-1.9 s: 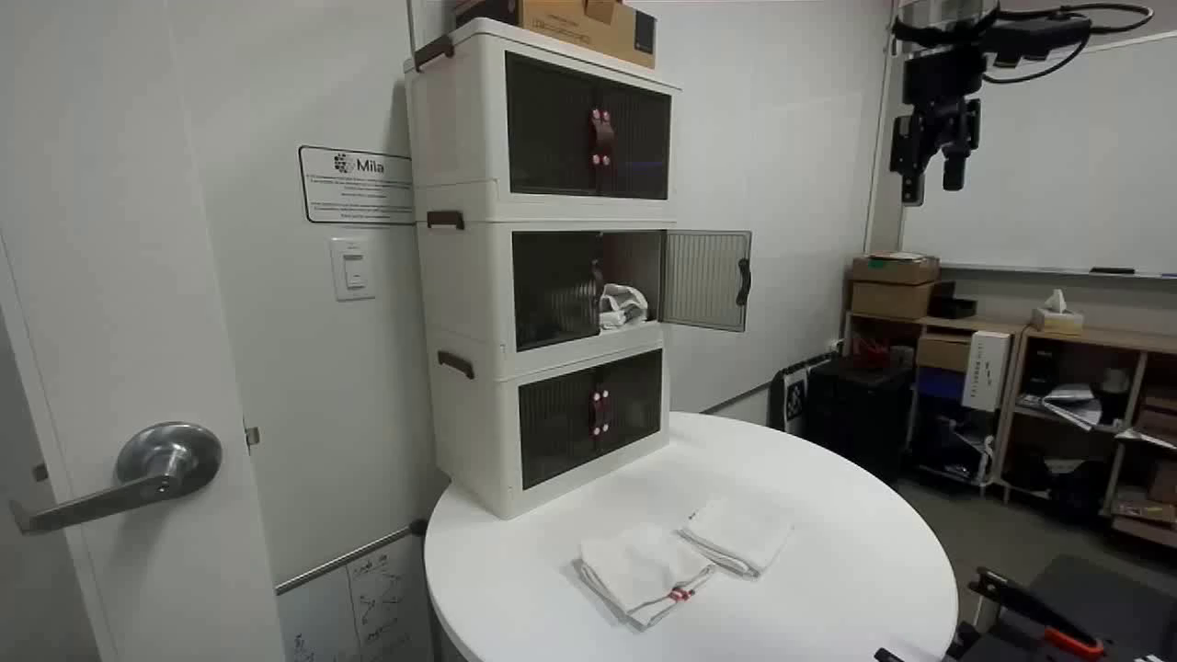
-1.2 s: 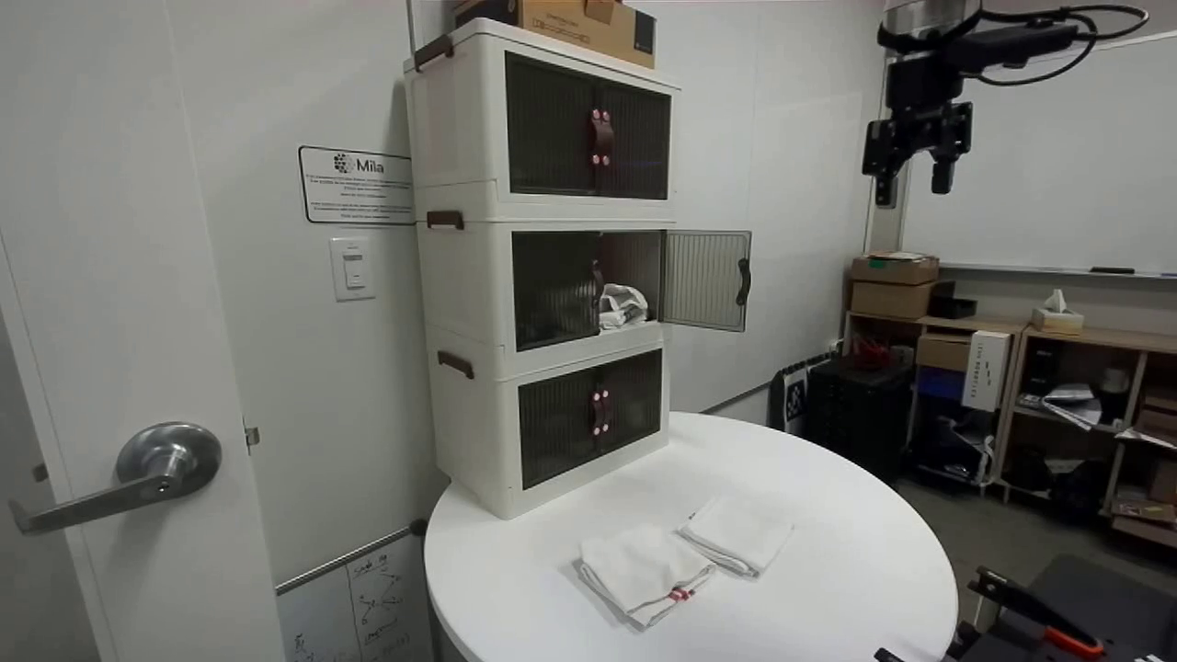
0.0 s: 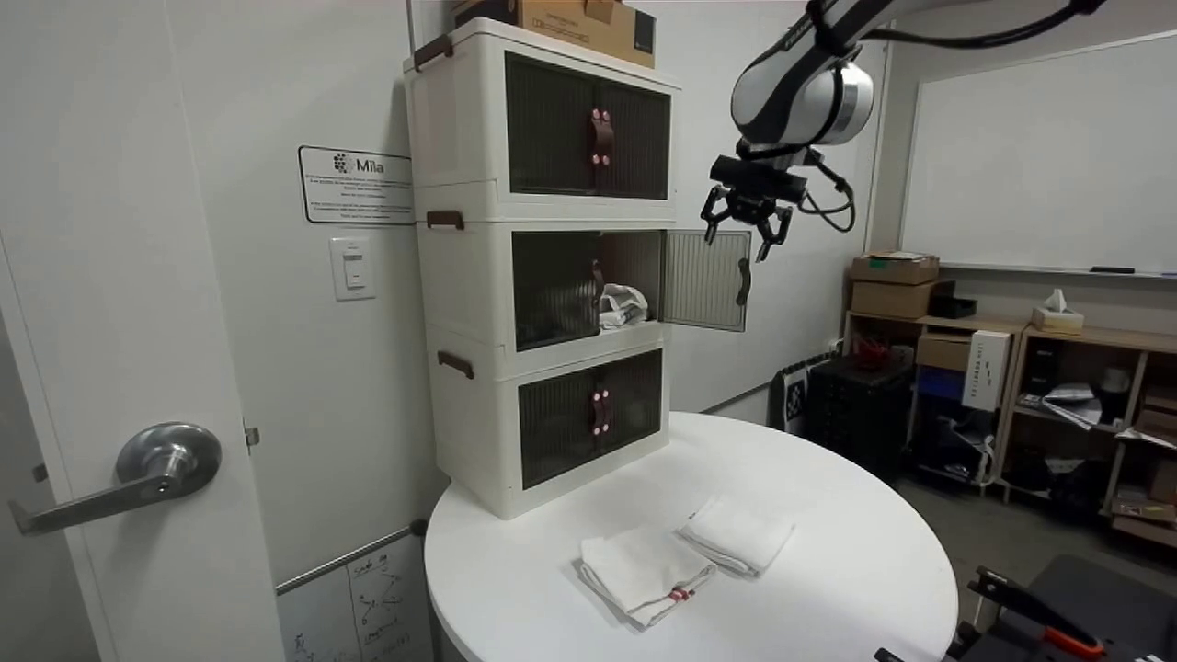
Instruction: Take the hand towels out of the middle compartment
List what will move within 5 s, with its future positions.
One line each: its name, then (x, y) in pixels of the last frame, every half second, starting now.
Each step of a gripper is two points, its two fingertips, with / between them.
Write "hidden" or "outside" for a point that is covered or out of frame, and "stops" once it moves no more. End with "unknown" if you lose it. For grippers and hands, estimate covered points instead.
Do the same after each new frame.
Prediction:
gripper: (756, 260)/(711, 245) (729, 289)/(693, 267) (734, 290)/(698, 269) (719, 293)/(688, 268) (693, 295)/(666, 267) (657, 304)/(637, 273) (653, 306)/(635, 274) (647, 313)/(630, 283) (640, 317)/(633, 304) (632, 305)/(630, 301) (632, 295)/(629, 291)

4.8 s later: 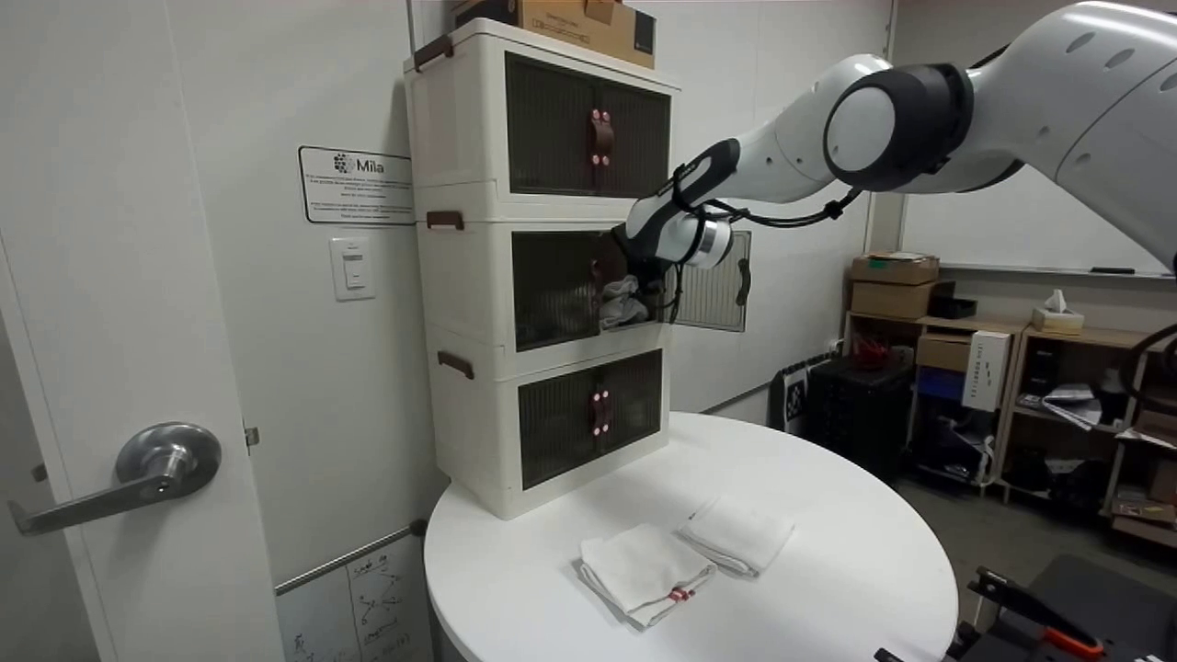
white towel with blue stripes: (622, 298) (622, 295) (622, 292) (624, 290) (627, 276) (631, 266) (635, 256) (648, 268) (682, 286) (742, 329) (763, 381)
crumpled white towel with blue stripes: (620, 318) (620, 317) (620, 316) (622, 317) (629, 320) (630, 323) (631, 326) (648, 431) (657, 480) stops
gripper: (630, 295)/(628, 292) (631, 292)/(629, 289) (628, 285)/(625, 282) (635, 285)/(632, 281) (659, 250)/(657, 246) (670, 217)/(668, 213) (648, 204)/(646, 200) (655, 192)/(652, 187) (689, 199)/(687, 194) (756, 258)/(753, 255) (759, 306)/(754, 304)

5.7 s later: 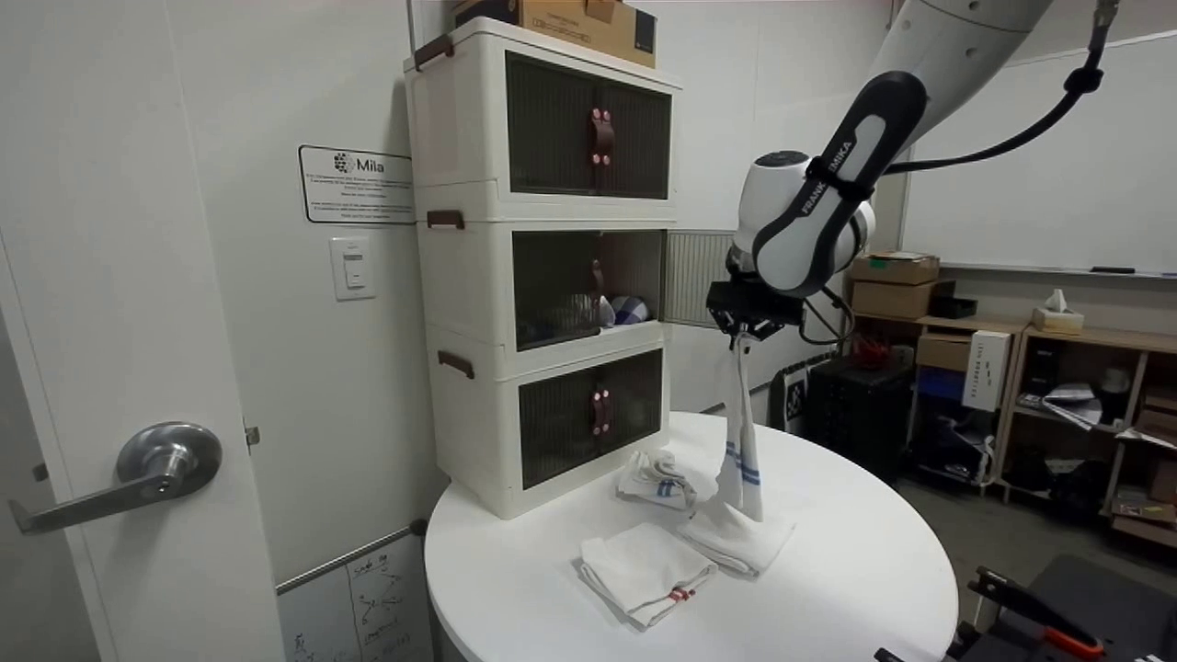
white towel with blue stripes: (739, 443) (745, 421) (741, 400) (726, 411) (752, 402) (736, 418) (714, 438) (691, 458) (677, 463) (675, 466) (679, 472)
gripper: (740, 352)/(734, 351) (748, 355)/(742, 355) (734, 320)/(729, 321) (726, 329)/(721, 331) (743, 323)/(738, 325) (732, 350)/(728, 353) (702, 376)/(698, 379) (665, 414)/(661, 416) (643, 412)/(638, 413) (668, 417)/(663, 418) (675, 437)/(669, 437)

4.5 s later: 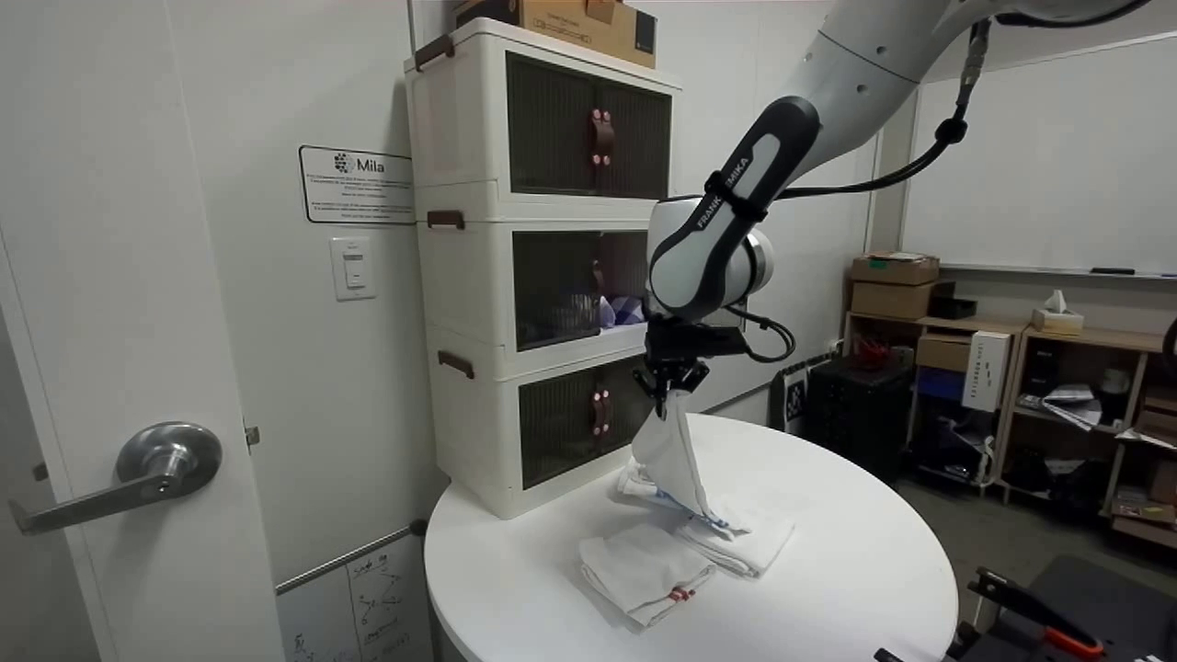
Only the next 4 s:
white towel with blue stripes: (675, 465) (679, 472) (687, 474) (698, 477) (702, 493) stops
gripper: (668, 416)/(662, 417) (674, 437)/(668, 436) (710, 424)/(704, 423) (715, 411)/(703, 413) (725, 400)/(691, 406) (722, 375)/(677, 380) (714, 328)/(663, 325) (720, 299)/(672, 295) (706, 277)/(669, 265)

